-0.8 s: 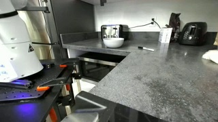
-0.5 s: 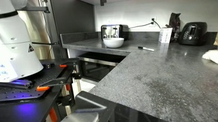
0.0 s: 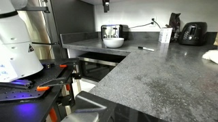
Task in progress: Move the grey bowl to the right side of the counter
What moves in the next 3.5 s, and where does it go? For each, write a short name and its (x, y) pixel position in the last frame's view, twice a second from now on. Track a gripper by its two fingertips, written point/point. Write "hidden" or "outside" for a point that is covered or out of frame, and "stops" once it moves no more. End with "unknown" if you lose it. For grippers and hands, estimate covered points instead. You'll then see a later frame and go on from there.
grey bowl: (113, 42) (113, 42) (113, 42) (114, 42) (117, 40) (124, 40) (128, 41) (130, 41)
gripper: (108, 10)/(106, 12) (115, 35)/(112, 33) (117, 42)/(114, 38) (115, 45)/(114, 43) (119, 42)/(118, 41) (127, 43)/(127, 42) (131, 43)/(131, 42) (135, 40)/(133, 39)

